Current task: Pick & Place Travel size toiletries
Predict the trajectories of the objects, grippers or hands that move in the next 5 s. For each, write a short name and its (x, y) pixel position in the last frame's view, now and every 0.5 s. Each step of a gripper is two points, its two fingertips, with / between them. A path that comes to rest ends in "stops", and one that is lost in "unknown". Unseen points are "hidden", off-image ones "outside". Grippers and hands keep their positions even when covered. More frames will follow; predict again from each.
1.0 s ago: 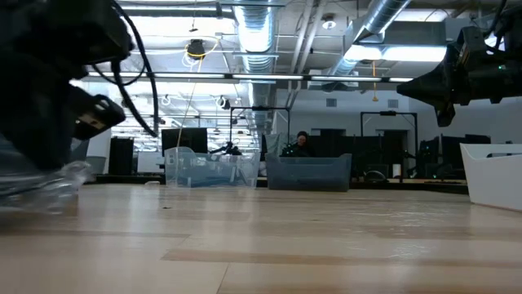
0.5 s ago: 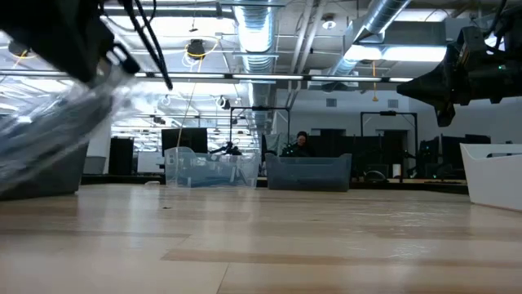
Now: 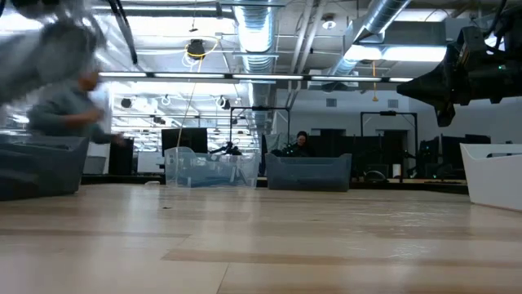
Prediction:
grey item in clear plastic bag: (41, 57) (31, 38) (20, 45) (10, 56) (6, 120) (5, 145) stops
robot's left gripper: (57, 6)/(57, 6) outside (27, 6)/(27, 6) (0, 29)/(0, 29) (0, 53)/outside (45, 27)/(34, 12) outside outside outside outside outside

